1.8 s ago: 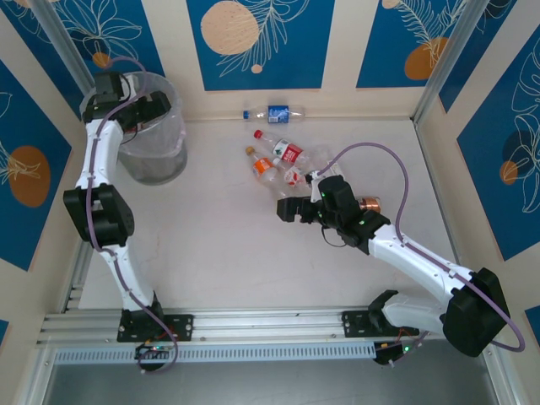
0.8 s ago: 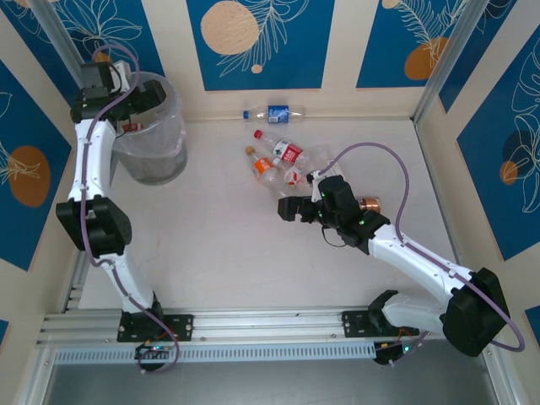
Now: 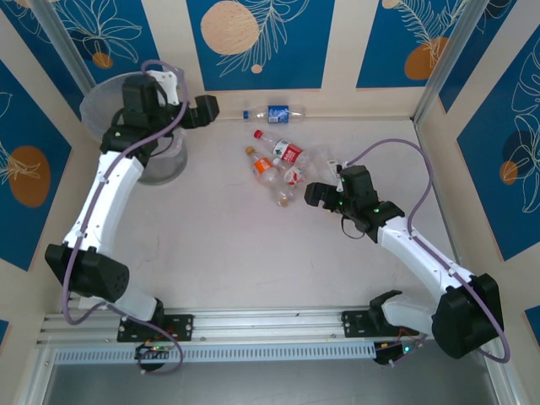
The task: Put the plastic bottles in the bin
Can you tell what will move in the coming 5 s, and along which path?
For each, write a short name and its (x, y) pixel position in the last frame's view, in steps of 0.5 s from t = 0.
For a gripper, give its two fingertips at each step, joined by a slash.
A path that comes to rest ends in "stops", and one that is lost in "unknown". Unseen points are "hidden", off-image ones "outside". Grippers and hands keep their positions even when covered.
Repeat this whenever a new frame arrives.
brown-labelled bottle: hidden (354, 206) (354, 206) (350, 212) (346, 219) (342, 225) (336, 228) (330, 232) (327, 229) (314, 209) (299, 196)
robot's left gripper: (187, 106)/(215, 103) (230, 142)/(256, 142) (231, 158)/(257, 155) (227, 159)/(254, 155) (224, 162)/(251, 158) (223, 162)/(251, 158) (222, 164)/(250, 160) (222, 164)/(250, 160) (222, 164)/(250, 160) (236, 166)/(261, 163) (265, 174)/(285, 174)
robot's right gripper: (311, 191)/(339, 196) (330, 182)/(358, 190) (345, 181)/(373, 191) (348, 181)/(374, 190) (341, 190)/(367, 200) (324, 205)/(349, 214) (325, 218)/(353, 224) (316, 238)/(345, 241) (324, 249)/(342, 250) (309, 231)/(324, 230) (292, 221)/(305, 218)

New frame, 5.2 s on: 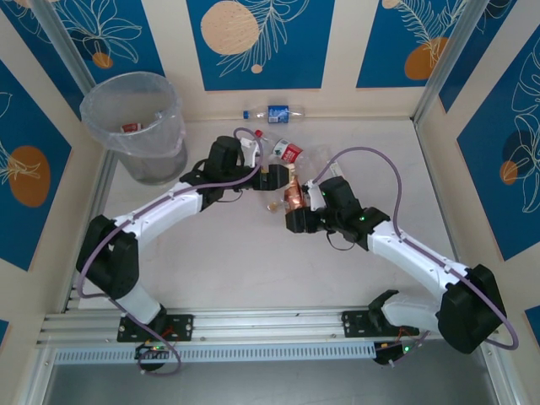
brown-labelled bottle: (294, 194) (288, 196) (282, 195) (271, 186) (239, 151) (189, 115) (159, 112) (140, 116) hidden hidden hidden
robot's left gripper: (272, 177)/(291, 177) (280, 174)/(293, 174) (283, 172)/(289, 172) (270, 160)/(277, 160) (227, 122)/(236, 120) (170, 75)/(182, 72) (107, 59)/(120, 53) (111, 69)/(126, 62) (131, 79)/(155, 67) (212, 96)/(236, 93) (245, 108)/(267, 103)
robot's right gripper: (287, 220)/(299, 217) (278, 224)/(291, 220) (275, 223)/(290, 218) (286, 208)/(311, 201) (303, 199)/(329, 200) (305, 198)/(331, 202) (304, 183)/(330, 189) (298, 175)/(323, 182) (300, 130)/(323, 138) (306, 113)/(321, 124) (302, 111)/(311, 125)

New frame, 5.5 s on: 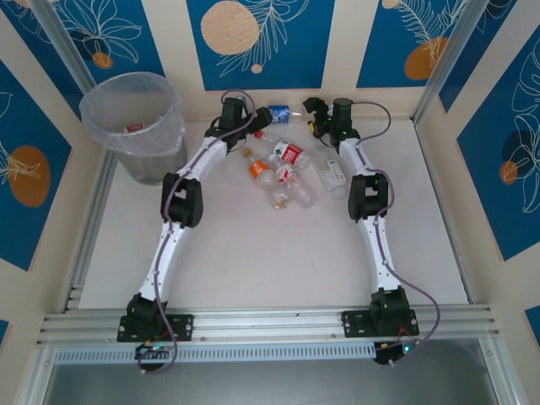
blue-capped Pepsi bottle: (275, 114) (271, 114) (267, 115) (260, 117) (252, 123) (242, 131) (241, 128) (237, 131) (232, 134) (229, 139) (223, 156)
orange-labelled bottle: (267, 178) (263, 180) (259, 183) (253, 185) (246, 191) (236, 197) (226, 205) (221, 209) stops
red-capped bottle: (283, 149) (282, 150) (281, 150) (281, 151) (273, 159) (261, 172) (262, 167) stops
white-capped bottle with red label: (292, 180) (290, 181) (289, 183) (287, 184) (285, 190) (283, 199) stops
robot's left gripper: (250, 127)/(269, 116) (247, 126)/(263, 113) (241, 123)/(253, 113) (242, 122)/(251, 115) (237, 130)/(252, 118) (230, 139)/(247, 125) (229, 141)/(246, 126) (225, 141)/(243, 127) (227, 139)/(240, 130) (226, 142)/(240, 134) (220, 163)/(236, 157)
robot's right gripper: (302, 105)/(307, 122) (300, 102)/(302, 118) (292, 106)/(295, 120) (284, 113)/(287, 120) (256, 139)/(262, 144) (255, 115)/(267, 121) (255, 124)/(269, 132) (242, 132)/(253, 136) (236, 124)/(250, 127) (238, 127)/(252, 132) (243, 126)/(259, 130)

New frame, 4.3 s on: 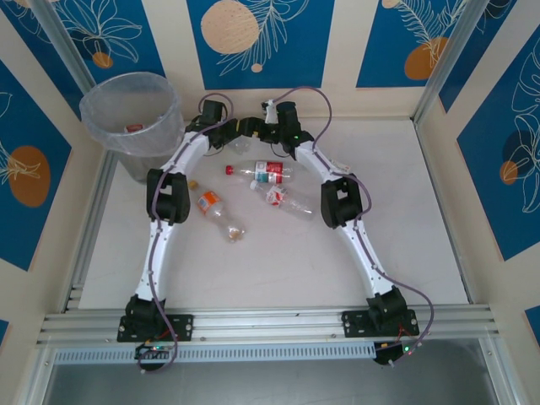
blue-capped Pepsi bottle: (230, 136) (226, 144) (219, 173) (218, 144) (209, 113) (154, 69) (119, 75) hidden hidden (143, 122) (143, 122)
orange-labelled bottle: (218, 211) (218, 211) (219, 213) (209, 228) (200, 243) (195, 253) (192, 258) (190, 261) (188, 265) (185, 268) (185, 270)
red-capped bottle: (261, 171) (262, 169) (255, 167) (251, 166) stops
robot's left gripper: (226, 140)/(239, 131) (223, 154)/(239, 147) (212, 182)/(231, 175) (212, 183)/(226, 180) (205, 141)/(221, 140) (149, 103)/(167, 99) (113, 103)/(136, 98) (107, 105)/(141, 94) (162, 180)/(190, 162) (159, 246)/(180, 221) (157, 277)/(173, 250)
robot's right gripper: (237, 126)/(251, 130) (240, 129)/(255, 134) (256, 126)/(275, 128) (277, 144)/(299, 145) (281, 151)/(304, 151) (283, 156)/(305, 156) (283, 159)/(305, 158) (285, 162)/(308, 161) (286, 164)/(309, 164) (285, 167)/(308, 168) (284, 170)/(307, 169)

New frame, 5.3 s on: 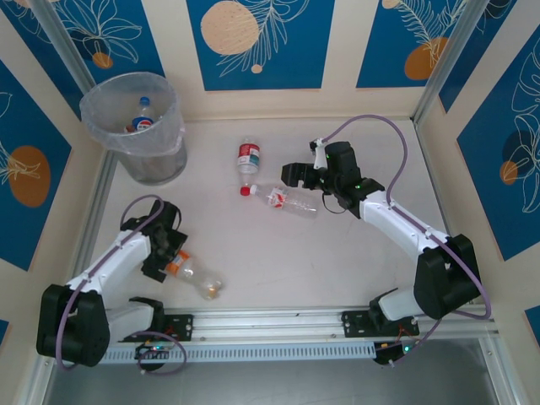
orange-labelled bottle: (186, 270) (189, 265) (189, 253) (179, 222) (168, 179) (154, 126) (137, 96) (140, 94) (153, 105) (160, 111) (161, 112)
robot's left gripper: (163, 273)/(178, 246) (169, 269)/(180, 250) (171, 247)/(185, 231) (160, 207)/(177, 196) (148, 166)/(168, 157) (128, 100)/(151, 91) (99, 64)/(121, 53) (107, 56)/(128, 47) (129, 83)/(151, 73) (130, 98)/(158, 84) (123, 83)/(153, 68)
robot's right gripper: (284, 171)/(307, 171) (283, 172)/(306, 172) (282, 173)/(305, 172) (273, 179)/(295, 171) (274, 183)/(296, 174) (274, 183)/(297, 175) (276, 181)/(298, 173) (278, 183)/(300, 177) (280, 184)/(303, 178) stops

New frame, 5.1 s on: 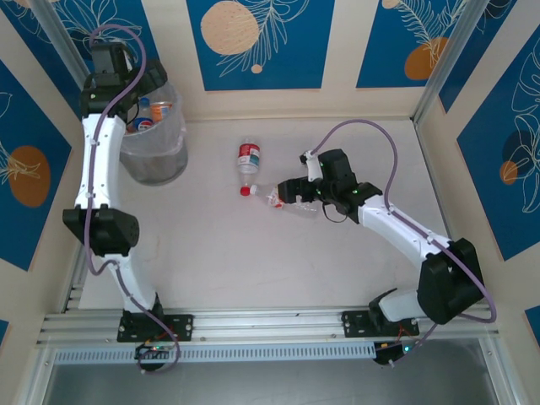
white-capped bottle with red label: (285, 200) (285, 200) (285, 200) (285, 200) (284, 199) (279, 200) (268, 181) (259, 181) (256, 182) (252, 185) (248, 185)
robot's left gripper: (127, 86)/(156, 71) (167, 107)/(196, 97) (173, 144)/(201, 134) (172, 153)/(199, 143) (165, 157)/(193, 144) (172, 160)/(198, 147) (215, 174)/(236, 163) (233, 166)/(248, 157) (238, 162)/(245, 157) (236, 162)/(243, 158) (231, 157)/(239, 153)
robot's right gripper: (282, 188)/(306, 182) (293, 203)/(317, 194) (299, 211)/(317, 196) (301, 223)/(314, 205) (306, 219)/(315, 205) (304, 223)/(311, 211) (284, 205)/(292, 194) (273, 208)/(281, 197) (272, 211)/(281, 199) (268, 212)/(284, 191) (288, 183)/(313, 166)

